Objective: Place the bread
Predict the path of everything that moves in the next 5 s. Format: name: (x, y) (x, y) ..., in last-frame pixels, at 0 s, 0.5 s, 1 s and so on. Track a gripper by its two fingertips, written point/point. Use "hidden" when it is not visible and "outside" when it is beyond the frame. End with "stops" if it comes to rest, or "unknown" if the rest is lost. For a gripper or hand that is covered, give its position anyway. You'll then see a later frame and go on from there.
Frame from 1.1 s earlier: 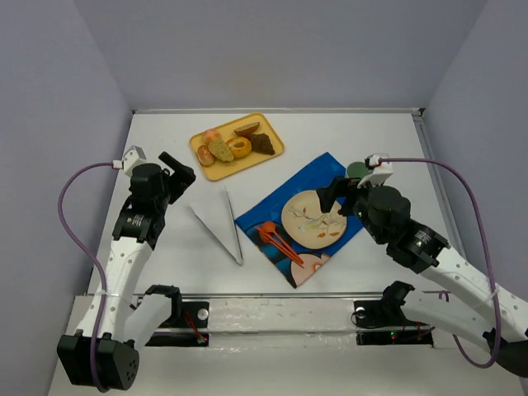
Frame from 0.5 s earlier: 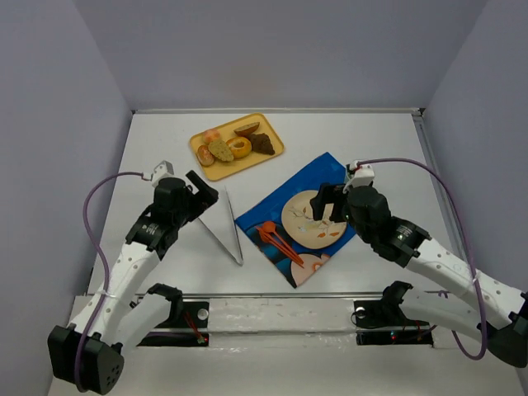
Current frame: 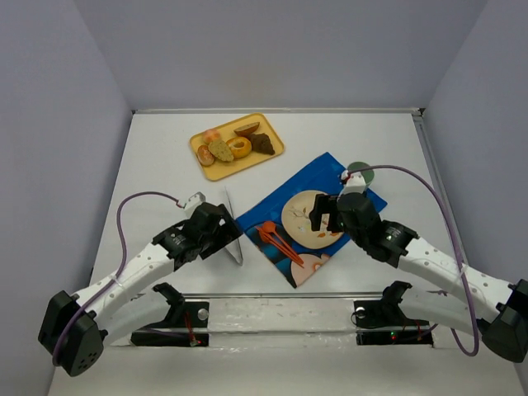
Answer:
metal tongs: (222, 227) (222, 227) (222, 227) (222, 230) (220, 194) (217, 170) (217, 164) stops
robot's left gripper: (219, 245)/(241, 231) (216, 248)/(239, 235) (215, 236)/(237, 225) (217, 234)/(225, 230) (215, 192)/(226, 187) (210, 179)/(224, 173) (212, 176)/(225, 170) (213, 174)/(225, 167) (212, 172)/(225, 165) (218, 169)/(221, 168) (217, 169)/(219, 167)
robot's right gripper: (310, 214)/(338, 211) (312, 215)/(340, 212) (313, 217)/(341, 214) (316, 214)/(345, 212) (319, 213)/(347, 211) (319, 214)/(348, 211) (318, 213)/(348, 211) (319, 208)/(348, 206) stops

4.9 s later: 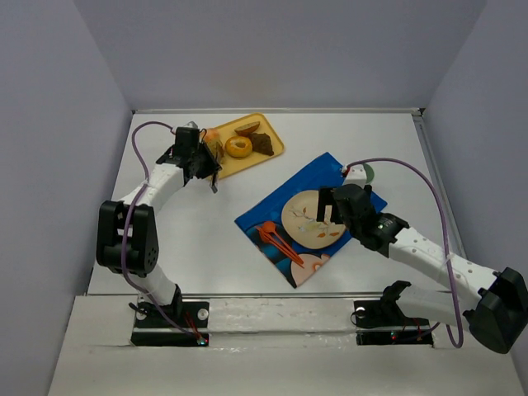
metal tongs: (216, 166) (220, 155) (224, 179) (223, 175) (224, 172) (238, 179) (282, 219) (285, 227) (244, 215) (197, 216) (198, 218)
seeded bread slice: (217, 150) (224, 130) (227, 157) (226, 156) (225, 154) (244, 153) (307, 200) (329, 226) stops
robot's left gripper: (217, 169)/(220, 168) (221, 156)/(224, 155) (225, 183)/(228, 181) (218, 185)/(234, 179) (224, 177)/(227, 176) (231, 174)/(232, 174) (281, 226)/(286, 227) (279, 229)/(294, 234) (228, 204)/(243, 200) (182, 226)/(204, 211) (175, 209)/(196, 190)

